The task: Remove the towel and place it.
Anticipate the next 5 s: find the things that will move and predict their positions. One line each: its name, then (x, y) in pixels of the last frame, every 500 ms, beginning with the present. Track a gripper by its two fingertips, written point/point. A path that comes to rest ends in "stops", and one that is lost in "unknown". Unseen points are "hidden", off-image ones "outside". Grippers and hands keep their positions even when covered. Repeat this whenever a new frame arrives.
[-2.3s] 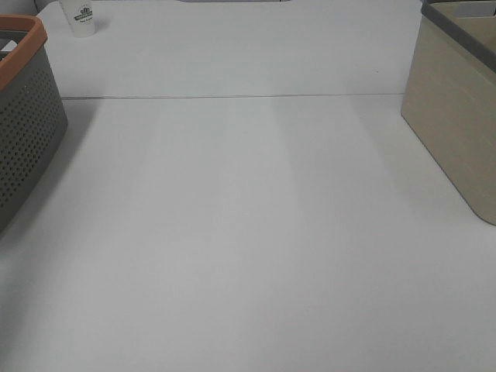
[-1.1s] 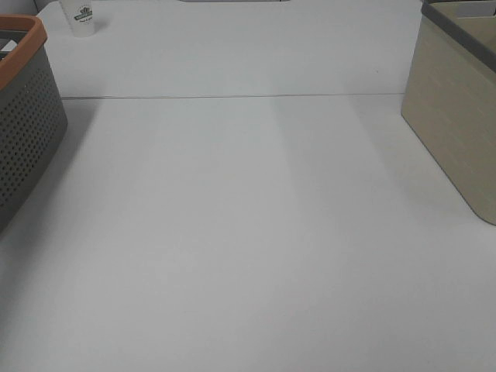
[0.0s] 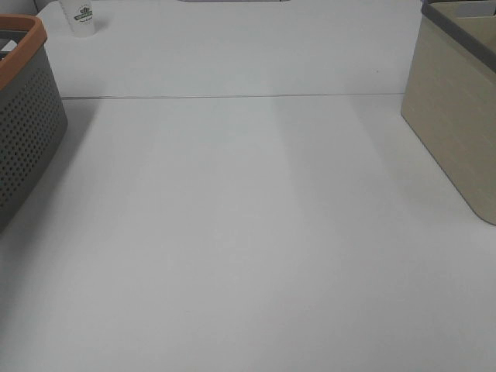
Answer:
dark grey towel: hidden hidden hidden hidden (4, 37) (10, 17) (74, 34) (213, 55) (213, 114) (233, 99) (230, 99)
right gripper: outside outside outside outside outside outside outside outside outside (363, 136)/(396, 106) (284, 156)/(315, 128)

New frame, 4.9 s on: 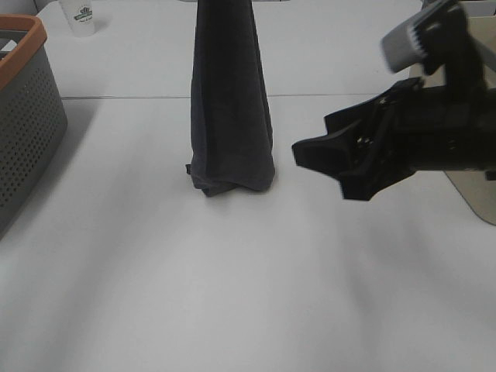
dark grey towel: (230, 99) (230, 99) (230, 99) (230, 99) (231, 94) (237, 79) (238, 67) (239, 55) (240, 63) (239, 122) (238, 148)
left gripper: outside outside outside outside outside outside outside outside (135, 23)/(139, 20) (134, 104)/(138, 101) (140, 177)/(142, 173)
right gripper: (294, 153)/(325, 123) (227, 179)/(254, 155) (205, 181)/(226, 159) (203, 182)/(218, 165) (240, 162)/(244, 156) (326, 95)/(329, 88) outside outside (322, 32)/(320, 27) (328, 121)/(327, 116) (332, 199)/(332, 193)

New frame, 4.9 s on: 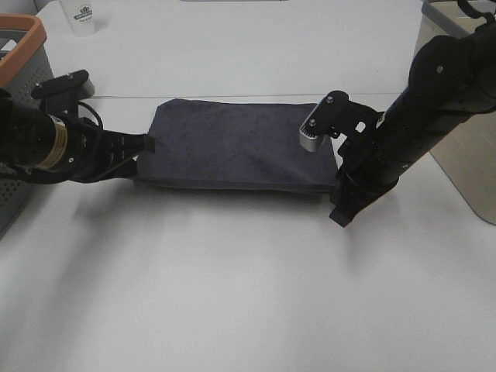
dark grey towel: (238, 146) (238, 159) (238, 168) stops
left gripper: (139, 174)/(142, 170) (145, 195)/(146, 190) (175, 189)/(163, 169) (177, 104)/(159, 82) outside outside outside outside outside outside outside
right gripper: (332, 197)/(332, 191) (330, 215)/(332, 209) (327, 217)/(333, 199) (327, 136)/(342, 115) outside outside outside (474, 45)/(470, 34) outside outside outside

